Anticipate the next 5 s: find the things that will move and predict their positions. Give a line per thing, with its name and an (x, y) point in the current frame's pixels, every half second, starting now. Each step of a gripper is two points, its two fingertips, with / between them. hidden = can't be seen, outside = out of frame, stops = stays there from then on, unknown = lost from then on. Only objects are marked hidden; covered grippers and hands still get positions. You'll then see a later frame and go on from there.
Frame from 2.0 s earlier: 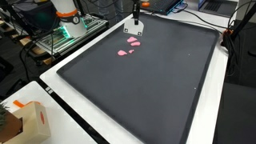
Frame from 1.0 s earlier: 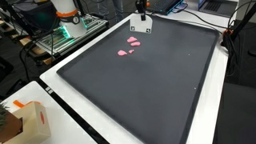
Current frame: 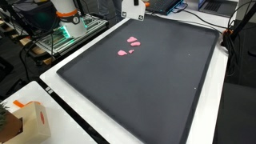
white dough scraper with markers: (133, 10) (129, 8) (129, 8) (131, 18) (132, 28) (134, 34) (136, 37) (135, 38) stops
gripper: (136, 5)/(137, 5) (133, 3)/(133, 3) (133, 4)/(133, 4) (135, 17)/(135, 17) (135, 27)/(135, 26) (137, 31)/(137, 31) (138, 34)/(139, 34) (137, 36)/(137, 36) (136, 37)/(136, 36) (135, 37)/(136, 36) (137, 35)/(137, 35)

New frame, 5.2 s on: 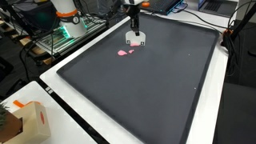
white dough scraper with markers: (136, 38) (139, 38) (143, 39) (142, 39) (136, 40) (130, 39) (129, 34) (131, 26) (133, 21) (133, 23) (130, 33)
gripper: (138, 35)/(138, 35) (142, 36)/(142, 35) (146, 36)/(146, 35) (144, 38)/(144, 37) (139, 38)/(139, 38) (132, 38)/(132, 37) (131, 33)/(131, 32) (132, 22)/(133, 21) (136, 14)/(136, 13) (136, 21)/(137, 20) (130, 31)/(130, 31)

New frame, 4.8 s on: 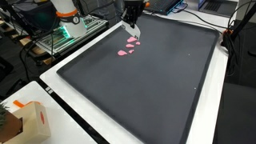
white dough scraper with markers: (131, 29) (127, 38) (123, 44) (120, 48) (122, 48) (124, 47) (127, 45) (129, 40) (131, 34) (134, 31) (136, 29)
gripper: (132, 27)/(133, 27) (126, 38)/(127, 37) (121, 44)/(121, 44) (117, 47)/(118, 47) (118, 49)/(119, 48) (122, 46)/(123, 46) (126, 43)/(127, 43) (131, 39)/(131, 38) (135, 33)/(135, 33) (139, 31)/(139, 30) (141, 28)/(141, 27)

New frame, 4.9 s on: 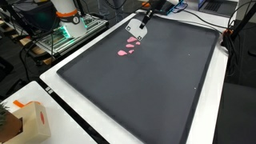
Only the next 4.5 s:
white dough scraper with markers: (136, 30) (136, 28) (134, 27) (135, 27) (137, 28) (139, 30) (141, 31) (141, 27) (139, 16) (136, 7)
gripper: (141, 28)/(141, 28) (141, 26)/(141, 26) (138, 26)/(138, 26) (139, 26)/(139, 26) (142, 26)/(142, 26) (144, 28)/(144, 28) (144, 28)/(145, 28) (144, 24)/(144, 24) (141, 13)/(141, 13) (138, 2)/(138, 2)

